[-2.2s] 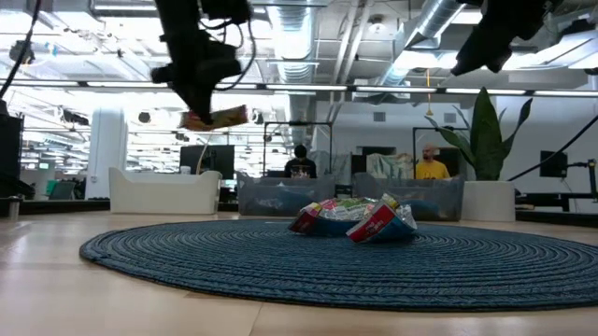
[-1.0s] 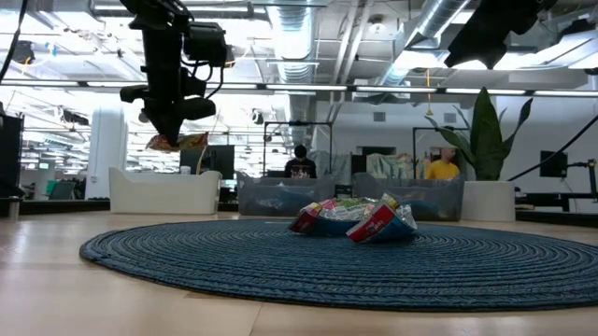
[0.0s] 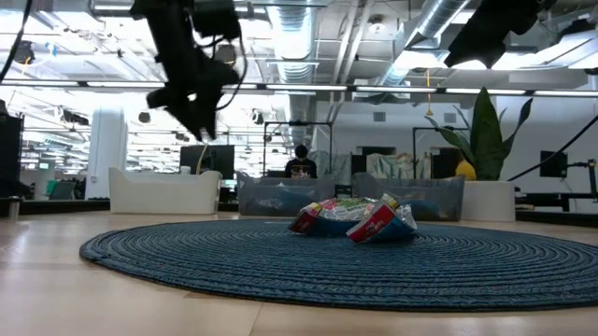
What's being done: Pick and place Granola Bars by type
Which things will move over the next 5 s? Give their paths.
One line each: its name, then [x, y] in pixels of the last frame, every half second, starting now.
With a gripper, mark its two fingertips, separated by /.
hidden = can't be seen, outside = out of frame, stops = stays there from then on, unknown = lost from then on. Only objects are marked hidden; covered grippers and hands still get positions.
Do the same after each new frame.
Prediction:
red, green and blue granola bar: [335, 217] [335, 217] [335, 217] [335, 217] [331, 215] [325, 212] [306, 190] [236, 96] [185, 112] hidden hidden
robot's left gripper: [200, 142]/[211, 140] [274, 82]/[282, 66] [301, 80]/[308, 62] [317, 179]/[339, 170] [319, 212]/[343, 207] [333, 231]/[355, 227] [318, 207]/[322, 206] [230, 106]/[232, 107] [174, 115]/[175, 116] [144, 157]/[147, 158] [160, 153]/[173, 155]
robot's right gripper: [452, 54]/[448, 64] [452, 53]/[448, 64] [459, 52]/[453, 64] [467, 52]/[458, 63] stops

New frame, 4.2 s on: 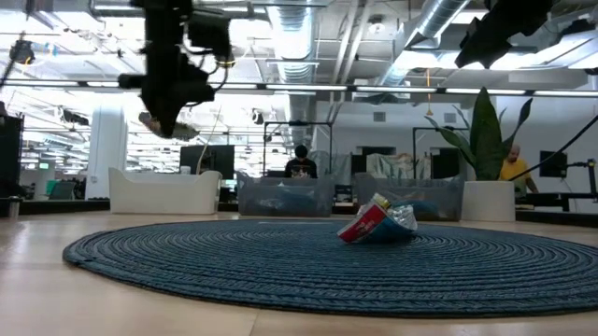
red, blue and silver granola bar: [378, 222] [378, 222] [378, 222] [378, 222] [378, 222] [378, 222] [378, 222] [378, 222] [378, 222] [375, 223] [350, 130]
robot's left gripper: [164, 135]/[165, 136] [156, 154]/[161, 156] [173, 154]/[188, 154] [253, 97]/[263, 82] [304, 100]/[321, 77] [339, 142]/[369, 124] [354, 151]/[393, 131] [348, 204]/[397, 189] [363, 230]/[410, 218] [371, 238]/[385, 234] [350, 146]/[351, 146]
robot's right gripper: [467, 54]/[458, 65] [467, 54]/[458, 65] [467, 54]/[459, 65] [468, 53]/[459, 64] [460, 41]/[452, 54] [463, 41]/[454, 54] [485, 64]/[475, 75] [502, 56]/[488, 68] [513, 50]/[497, 63] stops

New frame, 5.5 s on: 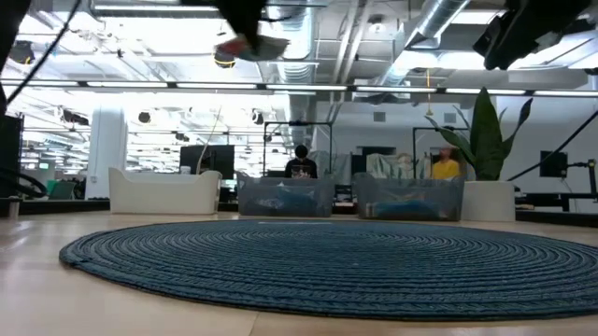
red, blue and silver granola bar: [253, 48] [188, 97] [170, 137] hidden hidden hidden hidden hidden hidden hidden hidden
robot's left gripper: [252, 57]/[252, 57] [165, 95]/[165, 95] [169, 142]/[171, 142] [162, 144]/[177, 143] [195, 92]/[209, 83] [210, 63]/[219, 51] [196, 22]/[192, 1] [173, 22]/[165, 2] [164, 38]/[153, 19] [158, 49]/[146, 30] [151, 83]/[136, 64]
robot's right gripper: [504, 54]/[490, 67] [480, 66]/[471, 77] [456, 71]/[452, 81] [451, 74]/[448, 84] [453, 75]/[450, 85] [442, 51]/[437, 61] [470, 37]/[460, 49] [494, 11]/[478, 24] [513, 11]/[494, 24] [509, 19]/[491, 32] [507, 60]/[489, 72]

